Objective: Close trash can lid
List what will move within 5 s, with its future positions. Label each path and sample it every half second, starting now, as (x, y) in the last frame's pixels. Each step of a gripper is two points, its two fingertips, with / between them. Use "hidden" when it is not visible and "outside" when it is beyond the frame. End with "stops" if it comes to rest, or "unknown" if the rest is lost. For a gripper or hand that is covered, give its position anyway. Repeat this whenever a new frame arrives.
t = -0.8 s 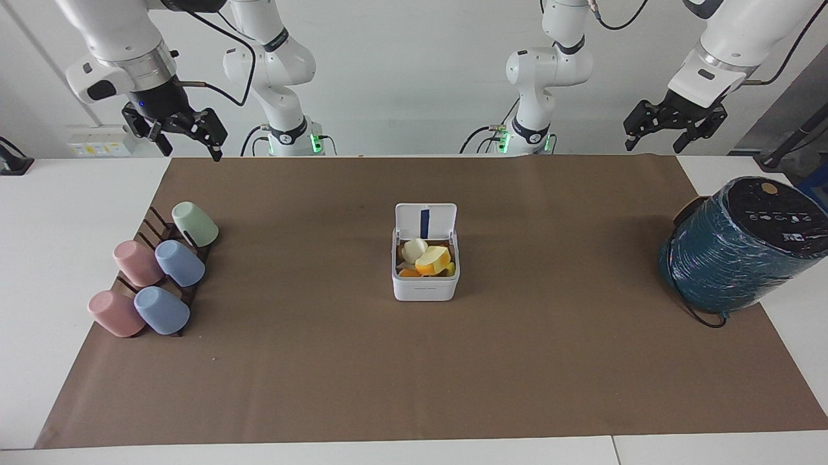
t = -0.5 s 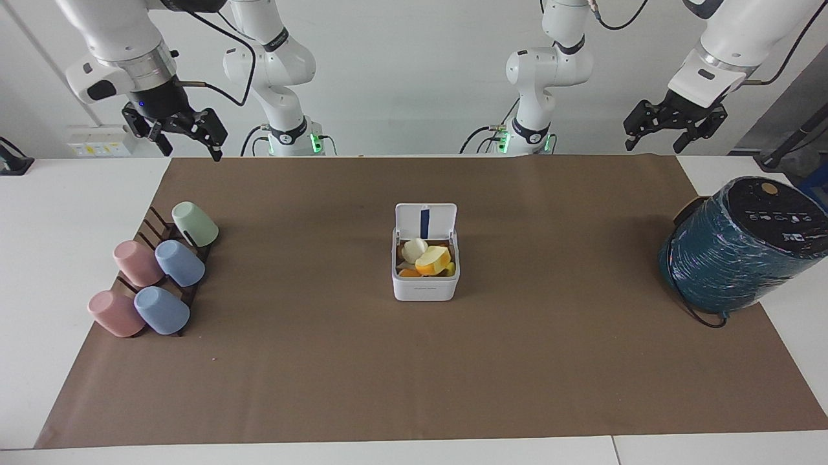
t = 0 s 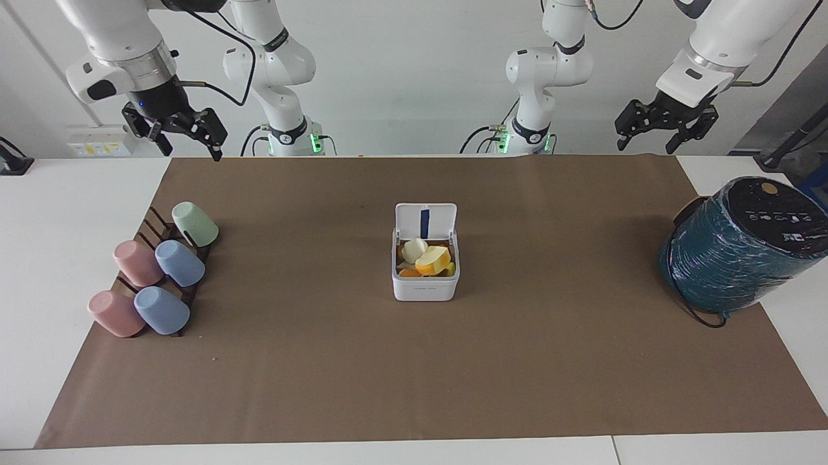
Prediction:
white trash can lid: (426, 222) (426, 222) (426, 222) (426, 222) (426, 222) (426, 222) (426, 229) (426, 242) (426, 251) stops
robot's left gripper: (623, 147)/(669, 150) (613, 148)/(659, 152) (546, 153)/(591, 158) (471, 156)/(514, 163) (425, 171)/(460, 178) (429, 200)/(432, 201) (431, 221)/(432, 221) (440, 245)/(441, 246) (435, 270)/(436, 271) (435, 279)/(436, 280) (433, 278)/(433, 278)

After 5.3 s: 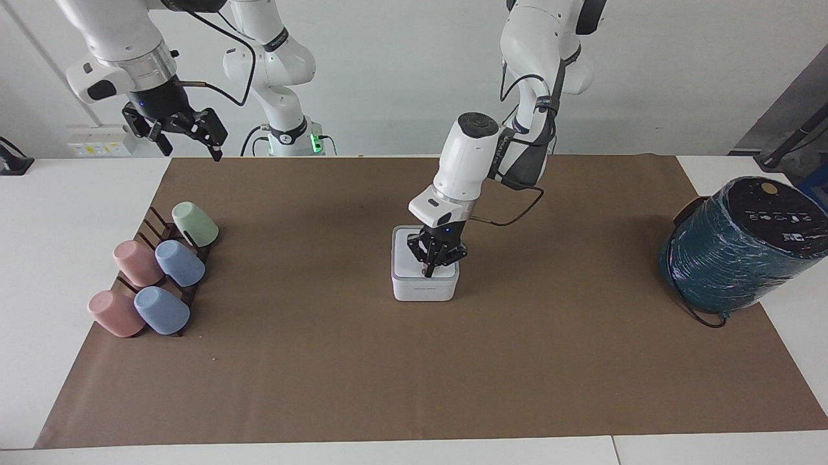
robot's left gripper: (426, 276)/(427, 276) (423, 275)/(424, 275) (426, 256)/(427, 256) (468, 232)/(468, 232) (533, 200)/(534, 200) (574, 181)/(603, 185) (600, 162)/(644, 165) (614, 155)/(658, 157) (635, 147)/(681, 148) (630, 145)/(677, 147) (627, 146)/(673, 149)

